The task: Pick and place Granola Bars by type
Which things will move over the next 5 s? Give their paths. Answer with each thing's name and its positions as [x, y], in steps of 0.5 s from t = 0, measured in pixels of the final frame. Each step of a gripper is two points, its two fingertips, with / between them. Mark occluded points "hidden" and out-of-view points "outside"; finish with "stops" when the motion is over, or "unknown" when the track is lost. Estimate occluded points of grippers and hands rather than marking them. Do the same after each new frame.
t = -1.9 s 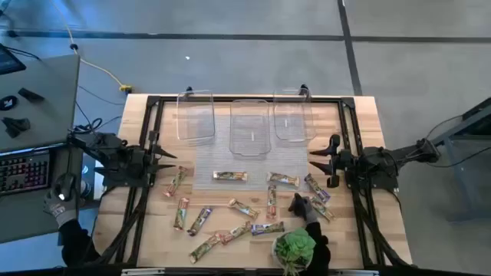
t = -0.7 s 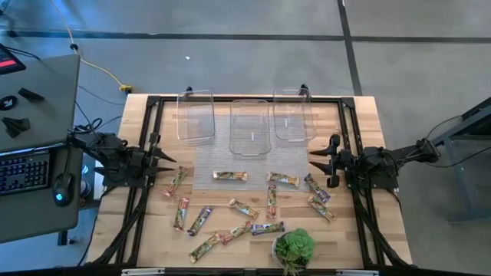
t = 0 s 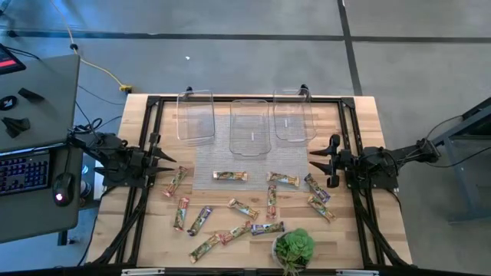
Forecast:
robot's left gripper: [177, 163]/[175, 170] [177, 163]/[175, 170] [174, 165]/[173, 172] [164, 160]/[161, 168] [166, 157]/[163, 165] [176, 129]/[178, 136] [178, 164]/[179, 170] [176, 153]/[179, 158] [172, 165]/[175, 169] [173, 165]/[177, 169] [179, 163]/[183, 167]

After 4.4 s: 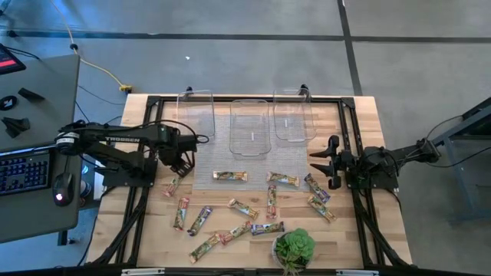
robot's left gripper: [173, 165]/[177, 169] [178, 163]/[182, 167] [176, 164]/[180, 167] [178, 168]/[184, 174] [180, 169]/[186, 174] [177, 164]/[183, 169] [179, 167]/[185, 171] [180, 169]/[185, 173] [181, 169]/[187, 173] [178, 175]/[182, 182] [177, 174]/[182, 183]

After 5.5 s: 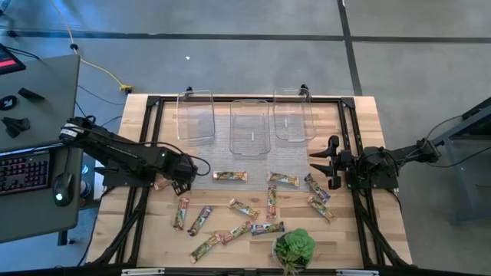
red granola bar: [169, 179] [171, 180] [177, 178] [183, 176] [186, 137] [189, 129] [193, 129] [195, 129] [197, 130] [198, 132] hidden
robot's left gripper: [176, 170]/[181, 180] [173, 173]/[178, 183] [175, 177]/[178, 182] [191, 172]/[193, 176] [201, 125]/[204, 130] [196, 105]/[199, 107] [198, 116]/[202, 119] [200, 120]/[204, 124] [202, 120]/[207, 125] [205, 135]/[208, 142] [197, 136]/[199, 144]

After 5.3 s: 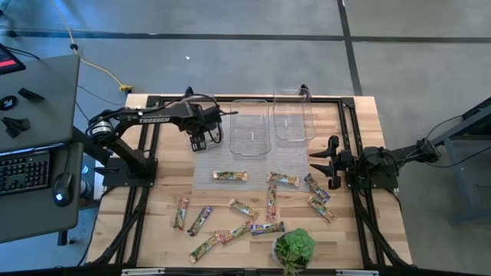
robot's left gripper: [196, 127]/[198, 135] [191, 124]/[194, 132] [177, 140]/[183, 148] [168, 183]/[174, 188] [170, 195]/[178, 199] [177, 198]/[183, 204] [175, 204]/[181, 210] [176, 202]/[183, 206] [174, 201]/[185, 208] [173, 202]/[187, 210] [173, 202]/[182, 207]

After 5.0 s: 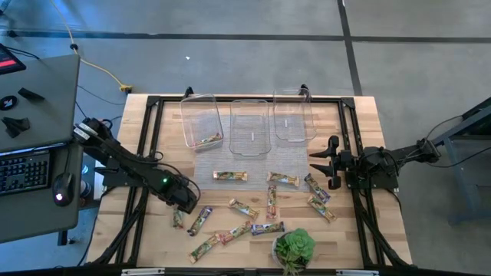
red granola bar: [207, 141] [207, 141] [207, 141] [207, 141] [207, 141] [208, 141] [213, 140] [215, 140] stops
red granola bar: [179, 212] [178, 204] [182, 177] [192, 133] [197, 113] [205, 119] [203, 122] stops
robot's left gripper: [173, 202]/[182, 207] [177, 202]/[183, 206] [184, 169]/[190, 172] [197, 105]/[203, 109] [194, 105]/[200, 108] [206, 112]/[211, 115] stops
robot's right gripper: [309, 164]/[309, 156] [309, 164]/[309, 156] [309, 164]/[309, 156] [309, 164]/[309, 156] [309, 164]/[309, 156] [309, 163]/[309, 155] [309, 163]/[310, 155] [312, 149]/[314, 142] [317, 143]/[319, 136] [315, 147]/[318, 137] [312, 150]/[315, 140]

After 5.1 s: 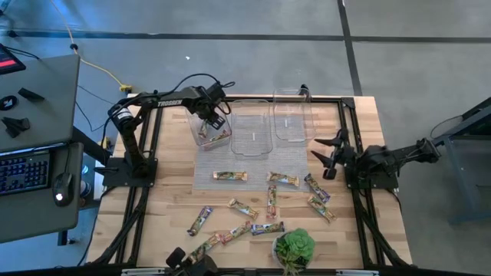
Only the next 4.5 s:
purple granola bar: [317, 188] [317, 188] [317, 188] [317, 188] [317, 188] [317, 188] [319, 188] [317, 179] [307, 145] [298, 113]
robot's left gripper: [207, 115]/[212, 119] [202, 116]/[210, 122] [209, 103]/[218, 109] [207, 91]/[216, 100] [210, 96]/[219, 106] [216, 105]/[224, 115] stops
robot's right gripper: [311, 151]/[314, 141] [309, 156]/[311, 146] [309, 152]/[312, 143] [311, 151]/[313, 142] [315, 180]/[319, 172] [313, 187]/[318, 180] [314, 188]/[319, 180] [314, 183]/[315, 181] [297, 135]/[298, 133] [290, 109]/[292, 107]

